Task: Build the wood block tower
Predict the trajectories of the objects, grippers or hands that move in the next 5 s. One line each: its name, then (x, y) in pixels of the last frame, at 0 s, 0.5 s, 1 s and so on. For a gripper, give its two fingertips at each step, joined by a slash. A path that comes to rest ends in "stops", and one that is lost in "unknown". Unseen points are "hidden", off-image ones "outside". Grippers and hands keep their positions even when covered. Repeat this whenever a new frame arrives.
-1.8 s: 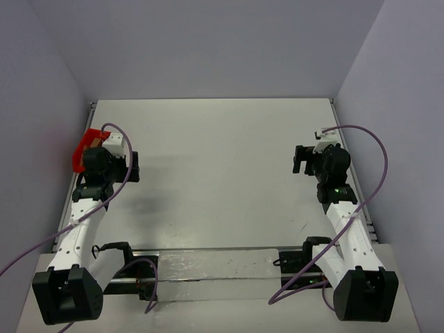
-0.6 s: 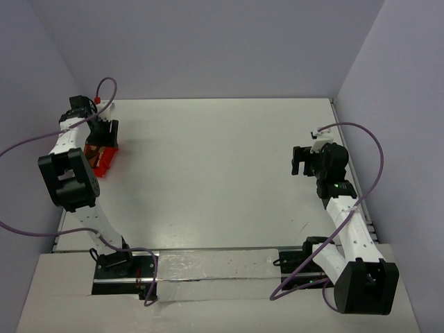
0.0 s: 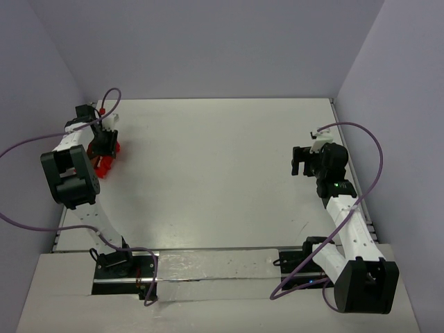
red plastic bin: (96, 153) (136, 156) (175, 160) (210, 168) (216, 176) (219, 173) (219, 173) (221, 175) (223, 176) (226, 171) (217, 158)
dark brown arch block: (93, 158) (129, 160) (151, 162) hidden hidden (202, 178) (199, 176) stops
plain wooden cube: hidden hidden hidden hidden hidden (187, 171) (182, 171) (178, 170) stops
robot's left gripper: (108, 156)/(116, 157) (118, 156)/(119, 156) (181, 160)/(182, 160) (212, 166)/(212, 166) (217, 168)/(217, 167) (216, 164)/(216, 164) (215, 164)/(215, 163) (216, 165)/(216, 164) (222, 166)/(222, 165) (228, 165)/(228, 164) (237, 172)/(239, 173)

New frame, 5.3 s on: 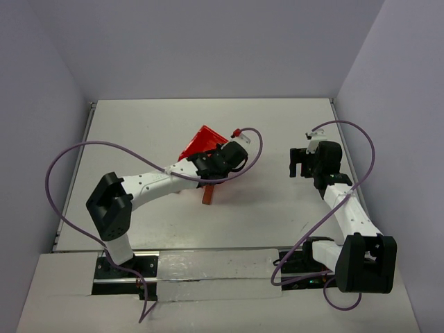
red plastic bin: (205, 151) (151, 128) (131, 129) (111, 129) (104, 131) stops
robot's left gripper: (214, 162)/(215, 163) (157, 129)/(158, 129) (112, 126)/(113, 126) (117, 128)/(118, 128) (115, 132)/(116, 132) (108, 125)/(122, 126) (100, 93)/(120, 95) (175, 148)/(188, 152) (193, 161)/(204, 165) (201, 158)/(209, 162) (204, 177)/(213, 182)

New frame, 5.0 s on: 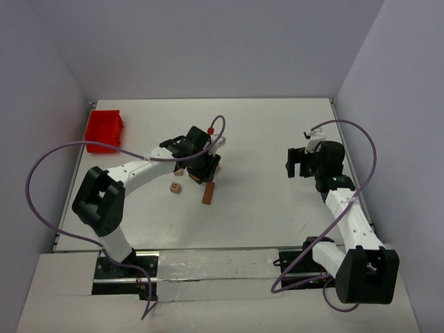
long reddish-brown block: (208, 193) (208, 193) (208, 193) (214, 197) (231, 174) (214, 167) (196, 162) (198, 174) (206, 171) (212, 178) (213, 176)
tan rectangular block: (212, 169) hidden hidden hidden (212, 169) (201, 171) (189, 173) (189, 185) stops
dark brown arch block: (196, 176) hidden hidden hidden (196, 176) (195, 178) (194, 181) (194, 194) stops
short brown block: hidden hidden hidden (200, 159) hidden hidden hidden hidden (188, 156) hidden hidden
robot's left gripper: (203, 175)/(212, 181) (200, 187)/(211, 193) (204, 192)/(214, 197) (212, 195)/(218, 199) (227, 173)/(233, 176) (201, 159)/(207, 159) (193, 165)/(199, 165) (197, 176)/(204, 176) (203, 172)/(210, 172) (209, 178)/(215, 178) (210, 178)/(217, 177)

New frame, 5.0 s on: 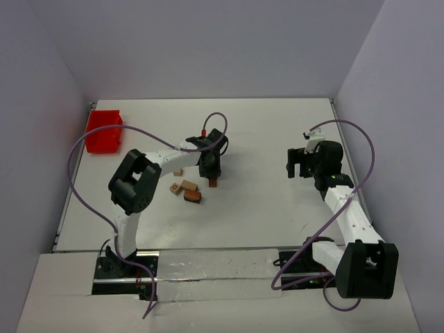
tan rectangular block: (189, 186) (189, 186) (189, 186) (189, 186) (189, 186) (189, 186) (189, 186) (190, 186) (191, 185) (195, 181) (212, 167)
robot's left gripper: (210, 178)/(216, 177) (211, 177)/(220, 177) (210, 176)/(230, 176) (171, 126)/(191, 124) (150, 146)/(167, 145) (138, 148)/(152, 143) (140, 150)/(153, 145) (138, 150)/(150, 145) (137, 151)/(149, 145) (135, 151)/(147, 145) (130, 152)/(145, 144)
robot's right gripper: (287, 166)/(309, 162) (287, 166)/(310, 163) (287, 166)/(310, 163) (286, 165)/(309, 161) (262, 170)/(282, 161) (207, 164)/(218, 152) (183, 176)/(192, 164) (186, 189)/(193, 177) (185, 189)/(191, 179) (189, 190)/(194, 183) (206, 154)/(215, 151)

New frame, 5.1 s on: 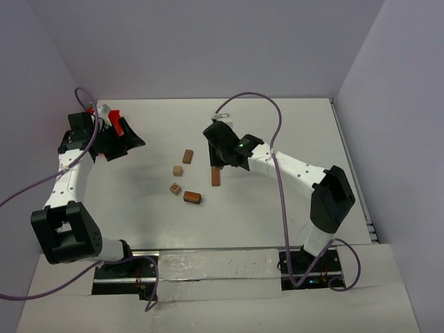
tan rectangular block: (219, 162) (219, 167) (216, 169) stops
robot's right gripper: (214, 159)/(222, 158) (216, 167)/(224, 166) (212, 165)/(220, 165) (213, 169)/(222, 169) stops

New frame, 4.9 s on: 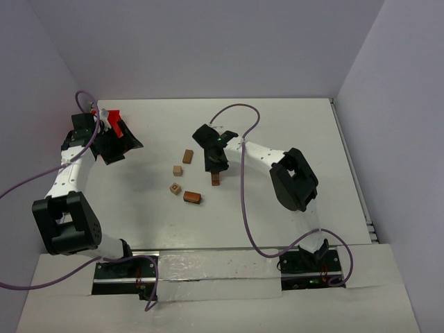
robot's left gripper: (125, 156)/(142, 145) (125, 156)/(142, 145) (125, 156)/(142, 145) (125, 157)/(142, 146) (125, 157)/(142, 146) (125, 157)/(142, 146) (125, 157)/(142, 146) (125, 157)/(142, 146) (125, 157)/(142, 146) (136, 153)/(155, 149) (162, 158)/(180, 159)
robot's right gripper: (212, 170)/(220, 170) (213, 170)/(221, 169) (213, 170)/(221, 170) (212, 170)/(221, 170) (212, 170)/(220, 170) (206, 172)/(224, 171) (207, 173)/(222, 171) (212, 173)/(220, 172) (206, 174)/(227, 172) (198, 161)/(220, 157) (219, 129)/(243, 127)

